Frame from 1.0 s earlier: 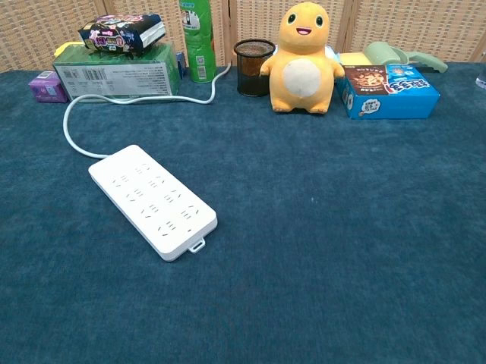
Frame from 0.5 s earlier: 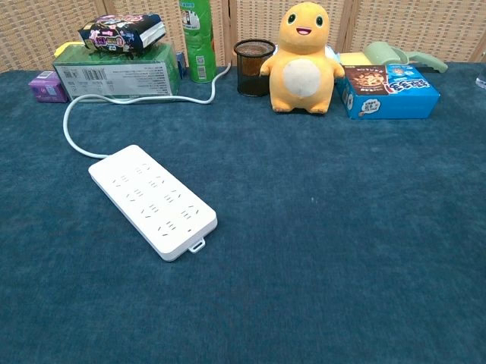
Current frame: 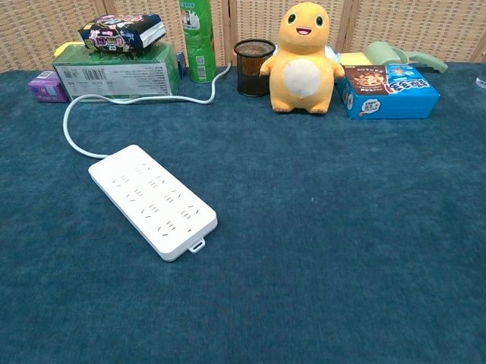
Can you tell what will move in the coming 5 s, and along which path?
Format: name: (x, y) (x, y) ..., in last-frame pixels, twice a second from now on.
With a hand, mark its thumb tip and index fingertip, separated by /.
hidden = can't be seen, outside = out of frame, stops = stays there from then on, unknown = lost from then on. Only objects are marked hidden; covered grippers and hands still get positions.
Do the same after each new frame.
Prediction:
left robot hand: outside outside (28, 124)/(58, 114) (69, 143)/(94, 127) (90, 165)/(112, 150) (104, 177)/(124, 162) (102, 179)/(123, 165) (101, 178)/(121, 165) (98, 173)/(118, 157) (72, 133)/(89, 112) (1, 87)/(2, 59)

